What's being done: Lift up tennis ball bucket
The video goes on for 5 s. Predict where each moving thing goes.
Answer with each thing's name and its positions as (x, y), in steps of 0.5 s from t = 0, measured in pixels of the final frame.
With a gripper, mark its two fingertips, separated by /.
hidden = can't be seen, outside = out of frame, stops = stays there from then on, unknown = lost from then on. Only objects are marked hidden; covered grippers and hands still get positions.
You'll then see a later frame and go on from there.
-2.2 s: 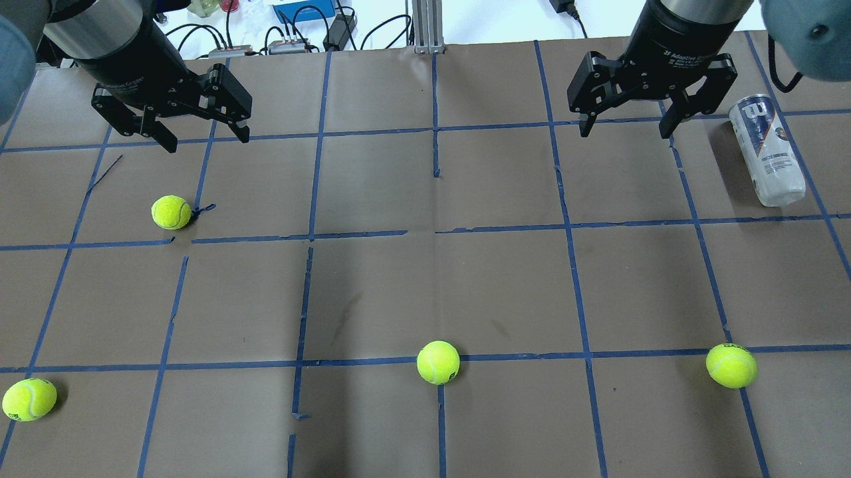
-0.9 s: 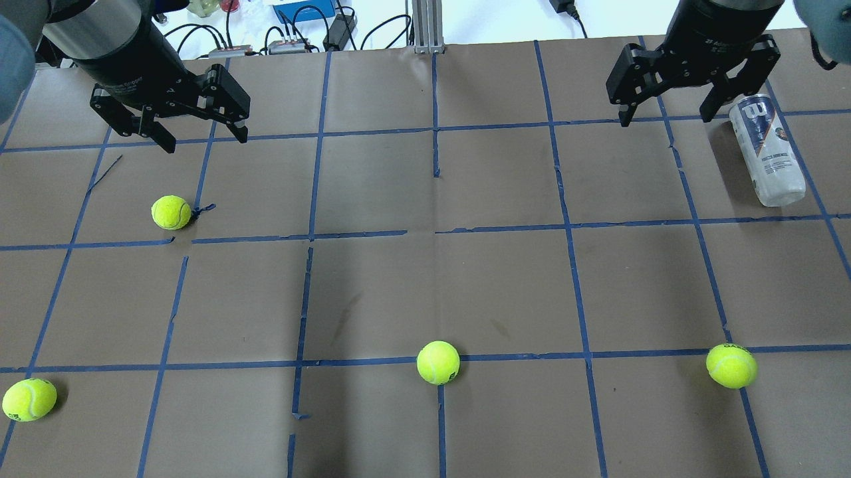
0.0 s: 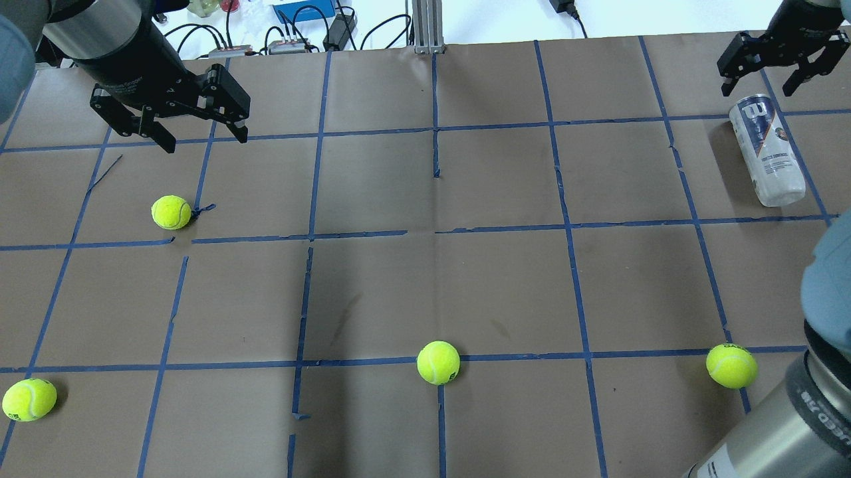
white and navy tennis ball can: (767, 150) (767, 150) (767, 150) (769, 150) (773, 151) (779, 148) (759, 123) (677, 103) (551, 104) (471, 131) (440, 155)
robot's right gripper: (730, 90)/(788, 90) (766, 107)/(819, 102) (763, 130)/(813, 126) (758, 153)/(806, 150) (759, 157)/(801, 153) (768, 158)/(796, 153) (764, 140)/(789, 128) (691, 109)/(710, 87) (553, 123)/(558, 93) (477, 149)/(476, 115) (435, 179)/(431, 145)

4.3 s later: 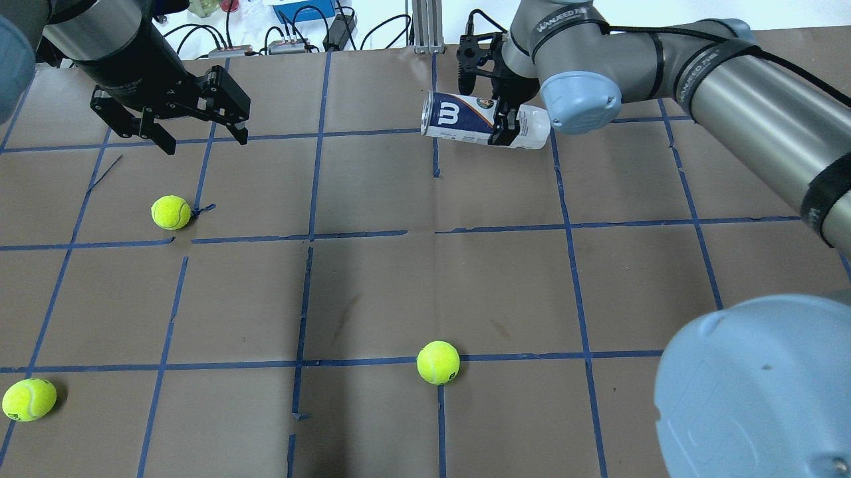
white and navy tennis ball can: (485, 121) (454, 145) (422, 169) (402, 185) stops
robot's left gripper: (177, 149)/(243, 139) (177, 149)/(243, 139) (177, 149)/(243, 140) (177, 149)/(243, 139) (177, 149)/(243, 139) (178, 149)/(244, 139) (188, 154)/(253, 145) (231, 172)/(288, 159) (292, 181)/(336, 165) (324, 180)/(361, 162) (342, 183)/(375, 161)
robot's right gripper: (497, 139)/(497, 107) (455, 166)/(452, 131) (423, 190)/(421, 157) (420, 194)/(422, 151) (518, 115)/(534, 71) (700, 67)/(737, 25) (758, 66)/(807, 26) (796, 84)/outside (776, 87)/(850, 70) (769, 87)/(848, 81) (745, 93)/(826, 97)

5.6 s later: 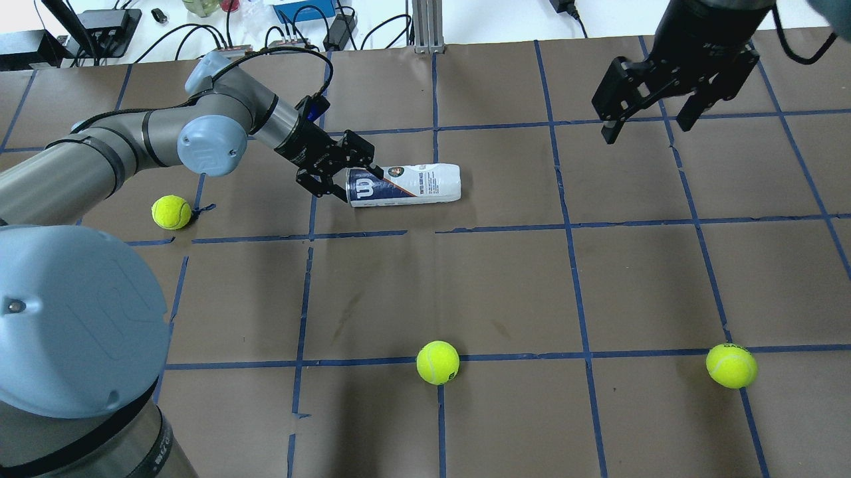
white and navy tennis ball can: (404, 185) (411, 182) (411, 176) (396, 159) (388, 137) (370, 125) (359, 126) (359, 128) (362, 130) stops
robot's left gripper: (350, 197)/(381, 175) (362, 191)/(384, 174) (379, 170)/(381, 168) (385, 138)/(386, 136) (381, 117)/(383, 116) (378, 109)/(381, 109) (369, 114)/(372, 115) (370, 121)/(372, 122) (373, 123)/(382, 127) (339, 86)/(385, 102) (237, 120)/(297, 126)
robot's right gripper: (610, 138)/(679, 127) (616, 146)/(685, 140) (627, 132)/(700, 134) (605, 121)/(678, 127) stops

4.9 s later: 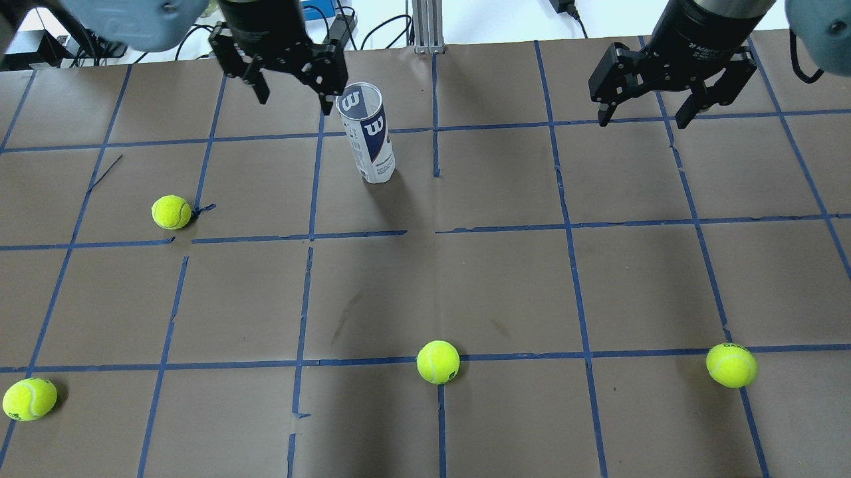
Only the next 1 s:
robot's left gripper: (268, 101)/(326, 111) (208, 162)/(269, 160) (200, 170)/(266, 165)

